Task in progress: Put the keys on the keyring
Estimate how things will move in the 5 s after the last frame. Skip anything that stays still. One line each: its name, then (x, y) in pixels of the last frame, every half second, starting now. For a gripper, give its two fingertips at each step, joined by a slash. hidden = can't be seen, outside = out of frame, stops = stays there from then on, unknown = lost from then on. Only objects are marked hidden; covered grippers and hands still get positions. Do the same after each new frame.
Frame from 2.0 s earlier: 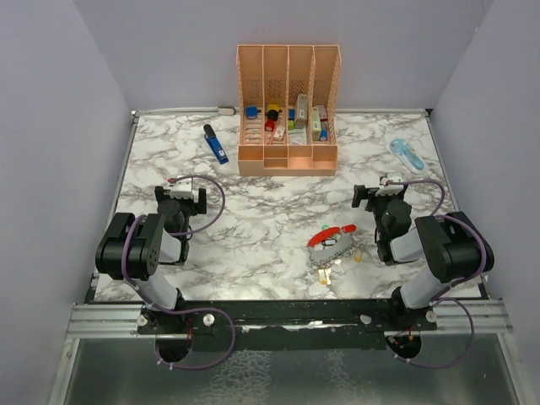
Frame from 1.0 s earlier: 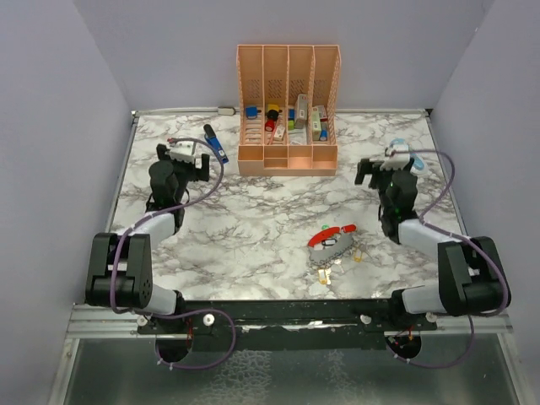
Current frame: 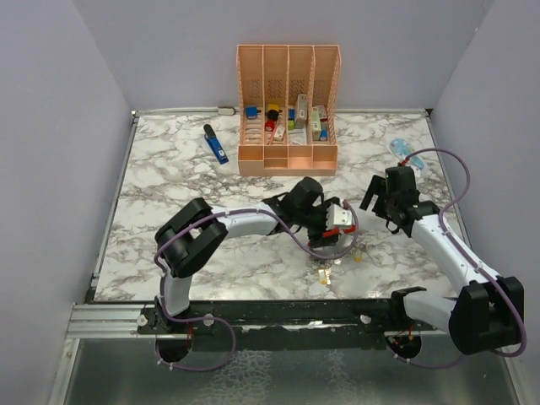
metal keyring holder with red handle: (331, 246) (331, 246) (331, 246) (331, 246) (331, 246) (331, 246) (331, 245) (331, 245) (329, 242) (327, 238) (326, 234)
robot's left gripper: (335, 221)/(335, 243) (338, 240)/(335, 260) (338, 244)/(336, 260) (340, 250)/(338, 260) (341, 257)/(340, 262) (340, 259)/(340, 259) (336, 254)/(336, 254) (335, 252)/(335, 253) (333, 245)/(332, 250) (328, 239)/(327, 244) (326, 239)/(326, 241)

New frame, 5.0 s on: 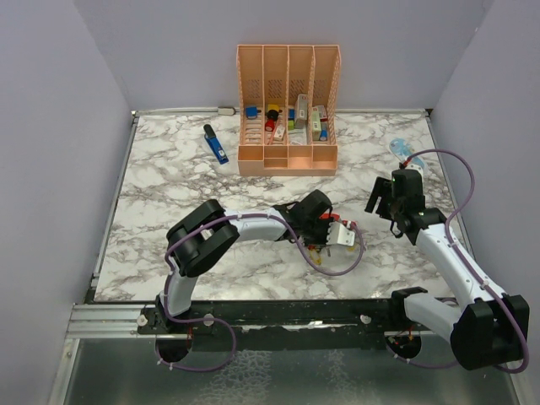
metal keyring holder with red handle: (326, 234) (320, 227) (312, 199) (292, 192) (255, 180) (241, 184) (242, 184) (241, 183) (247, 187) (256, 193) (266, 200)
first key with red tag: (311, 247) (305, 239) (292, 224) (289, 221) (289, 221) (289, 221) (289, 221) (289, 221) (290, 215) (292, 206) (294, 196)
robot's left gripper: (326, 239)/(326, 241) (323, 236)/(323, 236) (310, 189)/(310, 189) (295, 182)/(295, 182) (258, 173)/(258, 174) (244, 177)/(244, 177) (243, 176)/(243, 176) (242, 174)/(242, 174) (242, 174)/(242, 174) (243, 172)/(243, 172) (267, 191)/(267, 191)
robot's right gripper: (371, 203)/(393, 210) (370, 203)/(393, 210) (367, 199)/(389, 204) (356, 206)/(372, 208) (326, 222)/(338, 221) (291, 215)/(302, 213) (284, 220)/(294, 218) (284, 222)/(291, 220) (286, 222)/(289, 221) (288, 222)/(289, 221) (298, 193)/(299, 192)

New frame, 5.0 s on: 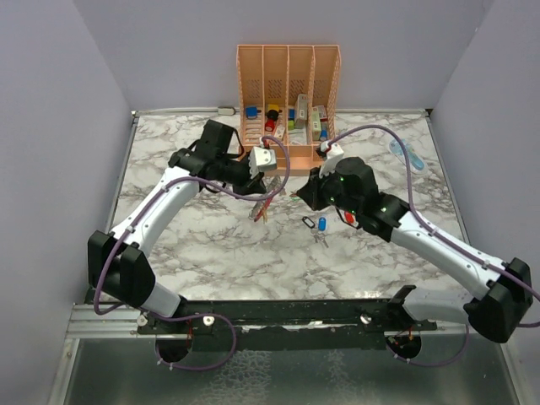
metal keyring holder with red handle: (266, 200) (275, 208) (277, 210) (278, 210) (278, 210) (278, 211) (281, 209) (281, 212) (285, 216) (291, 225) (294, 219)
first key with red tag: (294, 196) (290, 209) (285, 210) (284, 210) (283, 210) (283, 211) (284, 213) (284, 213) (288, 214) (292, 220) (295, 217)
robot's left gripper: (266, 190)/(266, 191) (278, 201)/(278, 202) (281, 202)/(281, 202) (282, 201)/(282, 202) (282, 202)/(282, 203) (281, 204)/(281, 204) (282, 201)/(282, 202) (283, 202)/(283, 202) (287, 205)/(287, 205) (291, 211)/(291, 211) (293, 210)/(293, 211)
robot's right gripper: (297, 193)/(299, 192) (291, 204)/(292, 204) (286, 203)/(287, 202) (284, 203)/(285, 203) (286, 201)/(286, 201) (287, 201)/(288, 201) (288, 201)/(289, 201) (288, 203)/(295, 202) (303, 200)/(309, 196) (296, 210)/(299, 206) (308, 203)/(312, 198)

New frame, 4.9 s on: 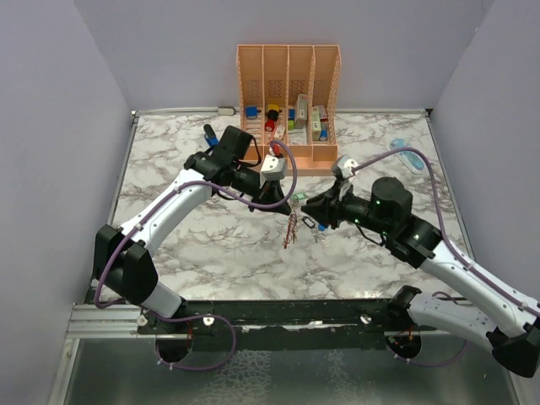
metal keyring holder with red handle: (292, 223) (303, 205) (316, 189) (312, 186) (304, 200) stops
first key with red tag: (293, 219) (303, 206) (316, 192) (313, 189) (308, 199) (307, 201) (307, 201) (309, 195) stops
robot's left gripper: (292, 212)/(291, 212) (302, 193)/(302, 193) (318, 171)/(318, 172) (312, 161)/(312, 162) (305, 183)/(305, 183) stops
robot's right gripper: (302, 207)/(306, 202) (308, 199)/(312, 196) (326, 184)/(331, 182) (344, 175)/(350, 173) (322, 171)/(328, 168) (314, 192)/(317, 189) (312, 191)/(316, 188) (310, 191)/(313, 188) stops

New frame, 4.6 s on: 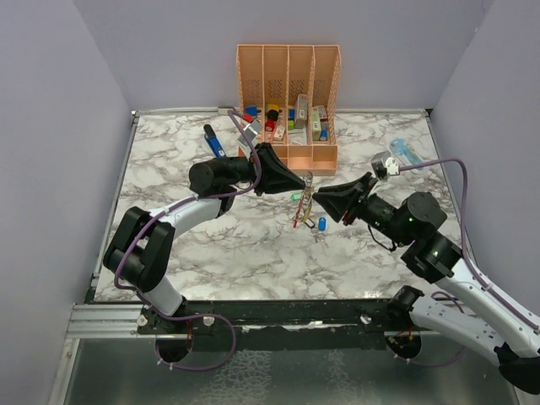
robot's right gripper: (314, 193)/(318, 189) (308, 194)/(313, 189) (310, 192)/(315, 187) (314, 195)/(319, 189) (309, 194)/(315, 188) (310, 189)/(315, 184) (310, 188)/(312, 185) (313, 188)/(313, 187) (310, 190)/(311, 189) (308, 193)/(309, 192) (305, 192)/(306, 191)

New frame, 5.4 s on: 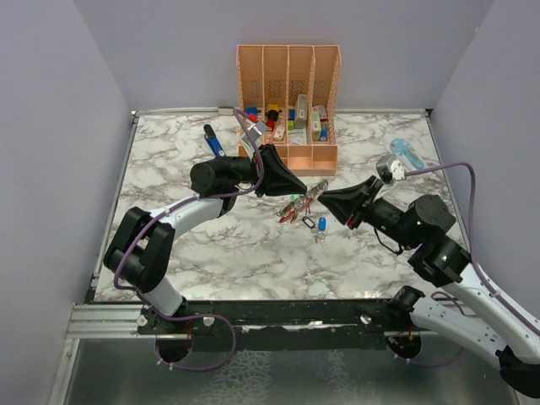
metal keyring holder with red handle: (301, 202) (303, 203) (300, 206) (300, 205) (301, 205) (302, 203) (298, 205) (309, 197) (308, 192) (297, 162) (299, 159)
first key with red tag: (307, 207) (309, 205) (308, 206) (308, 206) (309, 206) (309, 205) (301, 208) (315, 203) (305, 194) (291, 161) (291, 153)
robot's left gripper: (306, 186)/(306, 187) (307, 187)/(307, 187) (307, 187)/(307, 188) (307, 187)/(307, 188) (307, 187)/(307, 188) (308, 187)/(307, 188) (293, 147)/(291, 154) (289, 96)/(291, 101) (290, 129)/(291, 131) (282, 135)/(284, 137) (282, 143)/(283, 148)
robot's right gripper: (320, 195)/(322, 192) (318, 189)/(321, 186) (316, 187)/(319, 183) (311, 189)/(315, 185) (309, 188)/(312, 185) (310, 188)/(311, 187) (308, 189)/(309, 188) (323, 187)/(325, 187) (316, 185)/(317, 186) (303, 153)/(303, 155) (301, 148)/(301, 150)

